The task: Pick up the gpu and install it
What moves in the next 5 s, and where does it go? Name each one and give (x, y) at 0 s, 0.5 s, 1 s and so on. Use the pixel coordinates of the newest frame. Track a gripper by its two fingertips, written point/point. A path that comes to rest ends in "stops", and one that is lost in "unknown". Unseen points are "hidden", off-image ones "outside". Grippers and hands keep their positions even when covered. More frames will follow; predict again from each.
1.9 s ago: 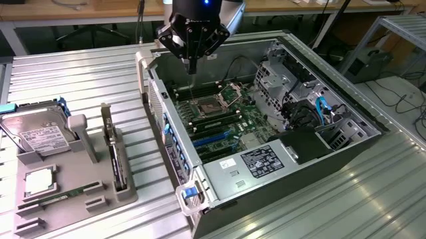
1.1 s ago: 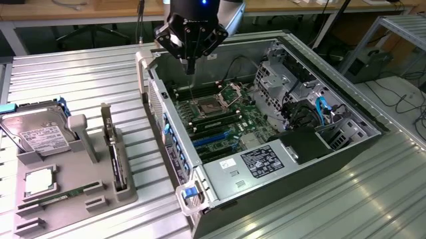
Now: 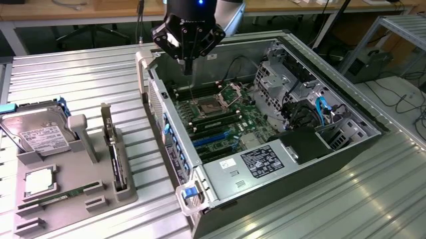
gripper: (225, 71)/(225, 71) (224, 71)/(224, 71) (223, 71)/(223, 71) (222, 71)/(222, 71) (221, 72)/(221, 72) (221, 72)/(220, 72) (220, 72)/(220, 72) (219, 72)/(219, 72) (217, 72)/(217, 72) stops

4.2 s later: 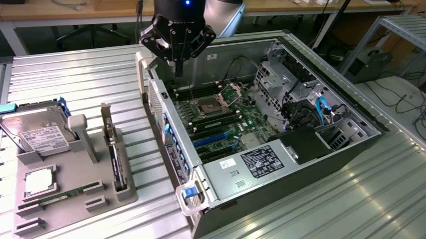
gripper: (217, 72)/(216, 72) (215, 73)/(215, 73) (214, 73)/(214, 73) (213, 73)/(212, 73) (211, 73)/(211, 73) (210, 73)/(210, 73) (209, 74)/(209, 74) (208, 74)/(208, 74) stops

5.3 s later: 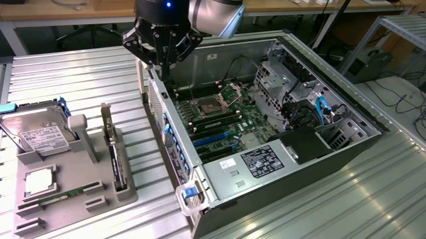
gripper: (205, 75)/(204, 75) (203, 75)/(203, 75) (201, 76)/(201, 76) (199, 76)/(199, 76) (196, 77)/(196, 77) (193, 78)/(193, 78) (190, 79)/(189, 79) (186, 80)/(185, 80) (182, 81)/(182, 81) (178, 83)/(177, 83) (174, 84)/(174, 84)

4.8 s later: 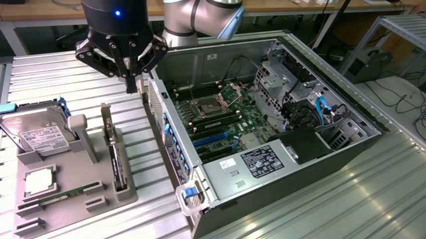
gripper: (176, 83)/(175, 83) (172, 84)/(172, 84) (168, 86)/(168, 86) (165, 87)/(164, 87) (161, 88)/(161, 88) (156, 89)/(156, 89) (151, 91)/(150, 91) (145, 92)/(145, 92) (139, 93)/(139, 93) stops

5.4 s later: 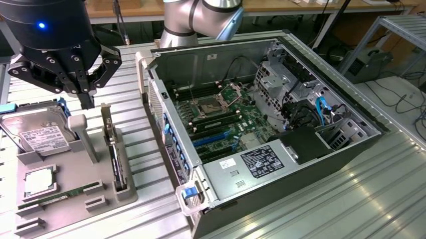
gripper: (139, 93)/(139, 93) (145, 93)/(132, 94) (152, 91)/(125, 94) (156, 90)/(120, 93) (157, 89)/(118, 93) (157, 90)/(119, 94) (157, 91)/(119, 95) (157, 92)/(119, 96) (158, 93)/(120, 97) stops

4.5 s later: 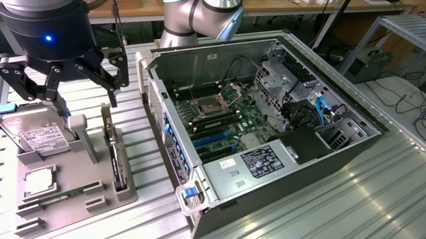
gripper: (158, 94)/(120, 98) (158, 96)/(120, 100) (158, 99)/(121, 103) (159, 102)/(122, 106) (159, 105)/(122, 109) (160, 108)/(123, 113) (160, 112)/(123, 116) (160, 115)/(124, 120) (161, 118)/(125, 123) (161, 122)/(126, 127) (161, 126)/(126, 130)

